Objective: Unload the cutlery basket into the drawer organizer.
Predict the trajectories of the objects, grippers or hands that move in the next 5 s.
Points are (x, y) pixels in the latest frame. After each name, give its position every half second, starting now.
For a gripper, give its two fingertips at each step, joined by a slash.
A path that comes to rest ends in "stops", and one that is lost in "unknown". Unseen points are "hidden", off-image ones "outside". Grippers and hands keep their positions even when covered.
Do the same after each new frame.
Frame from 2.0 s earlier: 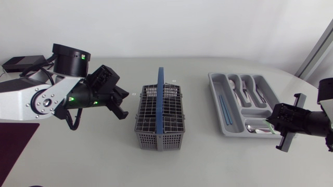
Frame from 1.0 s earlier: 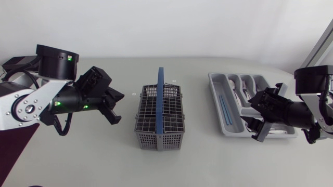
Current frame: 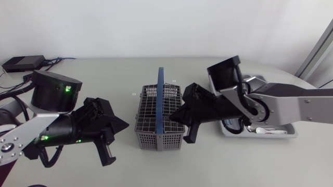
gray cutlery basket with blue handle: (160, 115) (160, 115) (160, 115) (160, 115) (158, 113) (156, 110) (155, 110) (155, 111) (154, 111) (154, 110) (153, 107)
robot's left gripper: (128, 130)/(130, 133) (134, 148)/(134, 152) (141, 169)/(141, 173) (143, 169)/(143, 173) (140, 151)/(140, 154) (132, 131)/(133, 134) (132, 131)/(133, 133) (135, 133)/(136, 136) (127, 124)/(128, 127) (125, 110)/(126, 112) (126, 106)/(127, 108)
robot's right gripper: (169, 119)/(169, 119) (177, 93)/(177, 93) (181, 78)/(181, 78) (173, 78)/(173, 78) (177, 94)/(177, 94) (181, 102)/(181, 102) (189, 89)/(189, 89) (176, 84)/(176, 84) (181, 95)/(181, 95) (183, 107)/(183, 107) (182, 106)/(182, 106)

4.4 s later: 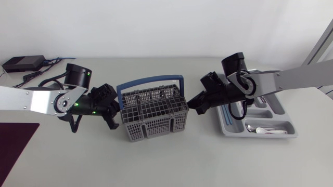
robot's left gripper: (125, 112)/(126, 115) (126, 106)/(127, 108) (125, 104)/(127, 106) (126, 104)/(128, 106) (125, 109)/(126, 111) (118, 103)/(119, 105) (132, 115)/(134, 118) (126, 107)/(127, 110) (111, 104)/(113, 107) (95, 97)/(103, 104) (70, 93)/(93, 107)
robot's right gripper: (183, 106)/(183, 106) (182, 105)/(182, 105) (181, 113)/(181, 113) (182, 110)/(182, 110) (185, 108)/(185, 108) (186, 104)/(186, 104) (179, 111)/(179, 111) (182, 99)/(182, 99) (200, 100)/(200, 100) (216, 106)/(233, 90) (246, 100)/(273, 86)

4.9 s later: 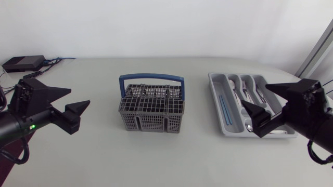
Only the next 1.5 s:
robot's left gripper: (80, 98)/(89, 104) (51, 96)/(79, 108) (45, 110)/(75, 116) (44, 117)/(73, 119)
robot's right gripper: (238, 103)/(263, 87) (257, 104)/(289, 93) (260, 112)/(291, 108) (261, 116)/(291, 115)

